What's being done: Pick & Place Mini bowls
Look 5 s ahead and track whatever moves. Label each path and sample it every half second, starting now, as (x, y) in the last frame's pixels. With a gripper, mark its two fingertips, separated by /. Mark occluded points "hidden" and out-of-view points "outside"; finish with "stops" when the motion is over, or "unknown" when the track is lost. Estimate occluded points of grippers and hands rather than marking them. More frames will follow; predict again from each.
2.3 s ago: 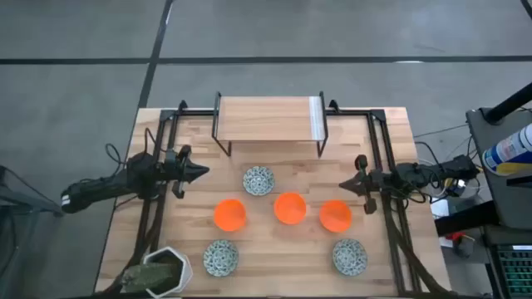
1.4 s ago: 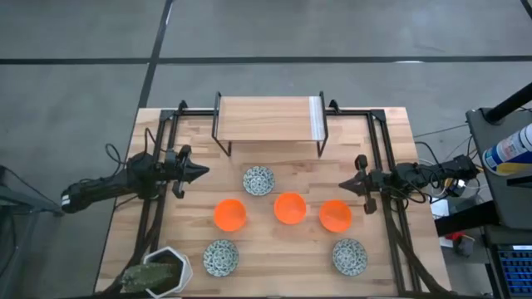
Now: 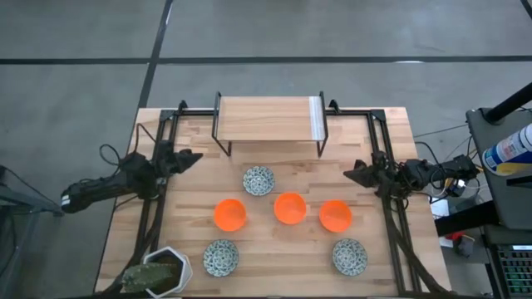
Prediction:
blue-and-white patterned bowl: (350, 257) (350, 257) (350, 257) (350, 257) (350, 257) (350, 257) (349, 258) (348, 259) (346, 260) (334, 241) (315, 191)
robot's left gripper: (203, 155)/(203, 155) (193, 133)/(193, 133) (196, 138)/(196, 138) (190, 136)/(190, 136) stops
robot's right gripper: (343, 174)/(343, 174) (341, 181)/(340, 181) (346, 212)/(348, 210) (357, 240)/(359, 235) (356, 244)/(358, 238) (353, 244)/(354, 239) (353, 244)/(354, 240) (352, 246)/(353, 243) (354, 248)/(354, 248) (343, 232)/(343, 232) (327, 181)/(327, 181)

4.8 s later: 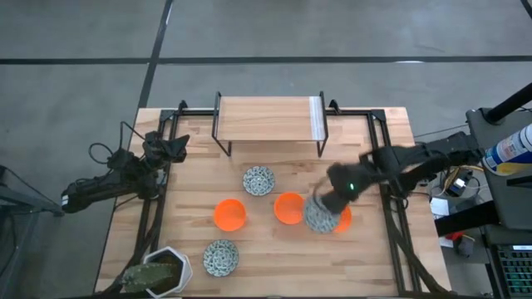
blue-and-white patterned bowl: (321, 214) (307, 156) (298, 123) (298, 112) stops
robot's right gripper: (332, 204)/(332, 204) (318, 149)/(318, 149) (308, 114)/(308, 114) (308, 109)/(308, 109) (312, 109)/(312, 109) (312, 109)/(313, 109) (313, 107)/(317, 106) (316, 112)/(319, 109) (328, 156)/(329, 152) (335, 190)/(336, 187) (344, 200)/(347, 197)

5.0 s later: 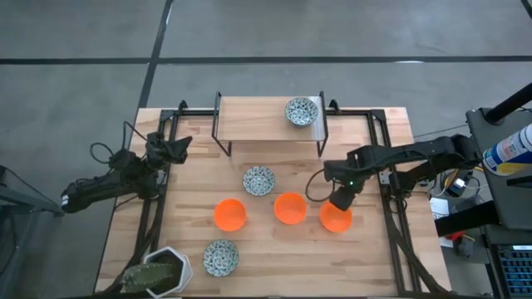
orange bowl: (335, 216) (335, 216) (335, 216) (335, 216) (331, 219) (326, 226) (326, 231) (320, 231) (305, 228) (292, 230) (286, 229)
robot's left gripper: (194, 139)/(194, 139) (193, 139)/(193, 139) (193, 139)/(193, 139) (195, 139)/(195, 139) (193, 136)/(190, 136) (213, 144)/(211, 148) (240, 158)/(238, 164) (263, 183)/(259, 189) (283, 206)/(278, 213) (280, 224)/(275, 231) (276, 229)/(272, 233)
robot's right gripper: (344, 200)/(347, 197) (344, 206)/(349, 201) (342, 207)/(346, 202) (344, 208)/(344, 208) (339, 213)/(339, 213) (333, 221)/(333, 221) (334, 228)/(334, 228) (335, 228)/(335, 228) (315, 227)/(315, 227) (302, 228)/(302, 228) (297, 227)/(297, 227)

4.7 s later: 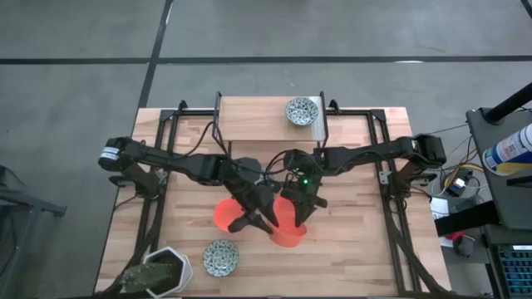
orange bowl: (287, 230) (285, 228) (273, 209) (260, 189) (247, 160) (238, 125) (241, 116) stops
robot's left gripper: (277, 228)/(272, 234) (273, 232)/(273, 232) (271, 231)/(271, 231) (255, 227)/(255, 227) (249, 175)/(249, 175) (242, 135)/(242, 135) (247, 132)/(247, 132) (250, 126)/(250, 126) (249, 126)/(249, 126) (250, 123)/(251, 129) (252, 123)/(254, 127)
robot's right gripper: (297, 227)/(297, 227) (296, 226)/(296, 226) (290, 222)/(293, 222) (281, 206)/(286, 207) (277, 192)/(281, 191) (277, 184)/(280, 182) (276, 188)/(279, 185) (274, 190)/(277, 186) (274, 188)/(276, 185) (273, 187)/(276, 184) (290, 202)/(294, 197)

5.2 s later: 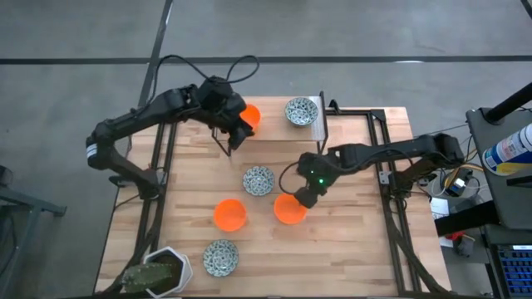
orange bowl: (290, 208) (290, 208) (290, 212) (290, 220) (289, 224) (286, 227) (284, 228) (283, 225) (280, 223) (270, 222) (252, 182)
robot's left gripper: (252, 128)/(254, 132) (251, 134)/(252, 140) (251, 137)/(252, 143) (252, 143)/(251, 149) (260, 182)/(256, 188) (262, 212)/(256, 218) (271, 220)/(266, 226) (272, 222)/(267, 228) (268, 226)/(268, 227) (261, 229)/(261, 229) (249, 196)/(249, 196)
robot's right gripper: (300, 204)/(305, 198) (305, 203)/(312, 199) (301, 209)/(308, 205) (303, 212)/(303, 212) (297, 227)/(297, 227) (295, 224)/(295, 224) (295, 222)/(295, 222) (291, 218)/(291, 218) (289, 216)/(289, 216) (277, 206)/(281, 205) (271, 186)/(277, 185)

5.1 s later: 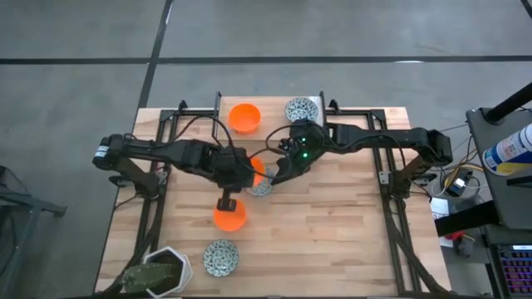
orange bowl: (249, 172) (239, 122) (245, 111) (246, 111) (245, 114) stops
robot's left gripper: (247, 186)/(247, 186) (244, 135)/(244, 135) (251, 121)/(251, 121) (251, 119)/(251, 119) (253, 122)/(253, 122) (252, 120)/(255, 125) (251, 121)/(254, 125) (244, 125)/(246, 129) (236, 123)/(237, 126) stops
robot's right gripper: (272, 184)/(277, 182) (274, 177)/(278, 174) (273, 177)/(277, 174) (272, 178)/(277, 175) (272, 178)/(277, 174) (272, 178)/(277, 174) (272, 189)/(274, 182) (269, 200)/(268, 189) (268, 199)/(266, 188) stops

